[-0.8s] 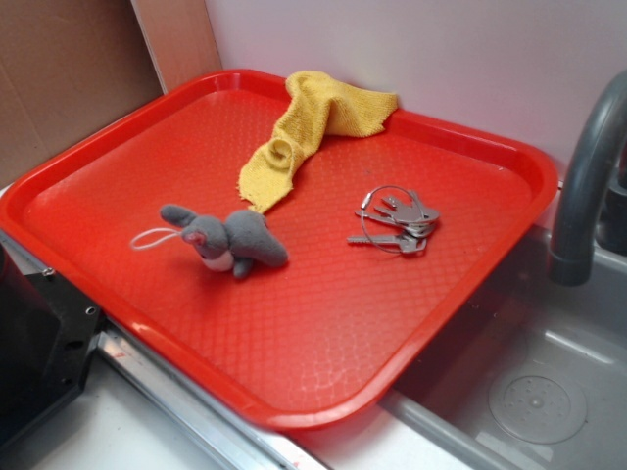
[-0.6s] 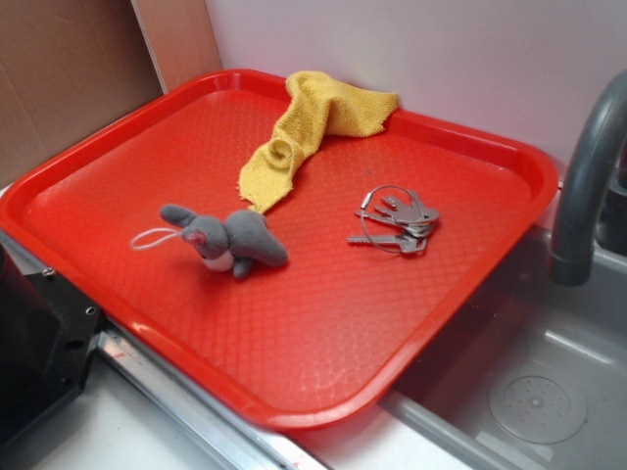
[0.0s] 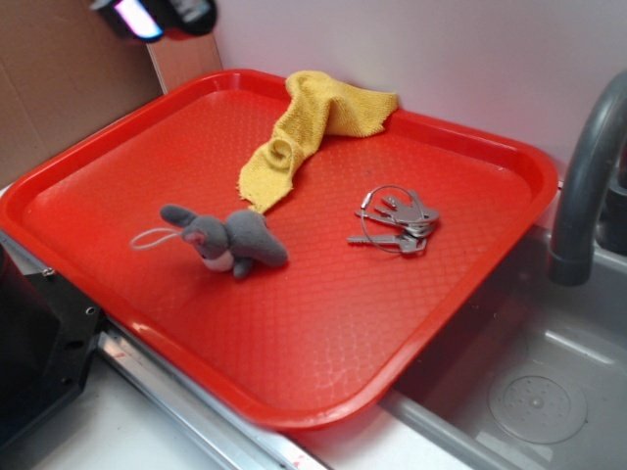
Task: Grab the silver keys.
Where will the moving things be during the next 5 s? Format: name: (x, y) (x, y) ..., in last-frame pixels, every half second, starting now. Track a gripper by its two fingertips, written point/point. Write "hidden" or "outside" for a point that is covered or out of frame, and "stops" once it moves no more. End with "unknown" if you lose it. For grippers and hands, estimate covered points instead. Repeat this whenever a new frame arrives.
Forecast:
silver keys on a ring: (401, 222) (401, 222) (401, 222) (401, 222) (401, 235) (401, 252) (402, 261) stops
robot's right gripper: (167, 47)/(206, 42) (324, 139)/(377, 137) (337, 174)/(392, 177) (338, 176)/(392, 179) (409, 211)/(457, 218) (419, 236)/(439, 239) (377, 200)/(392, 203) (306, 105)/(324, 105) (334, 183)/(384, 194) (368, 245)/(428, 271) (378, 270)/(437, 299)

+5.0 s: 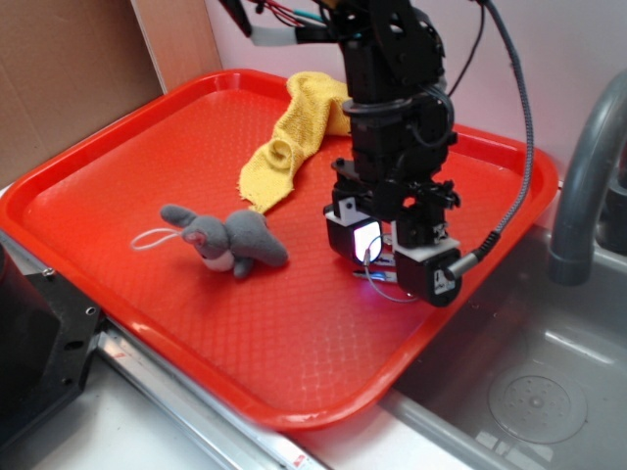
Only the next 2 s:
silver keys on a ring: (403, 263) (418, 265) (422, 266) (330, 197) (227, 91)
robot's right gripper: (378, 270)/(437, 299) (409, 273)/(471, 298) (434, 282)/(465, 293) (357, 206)/(373, 209) (209, 63)/(227, 62)

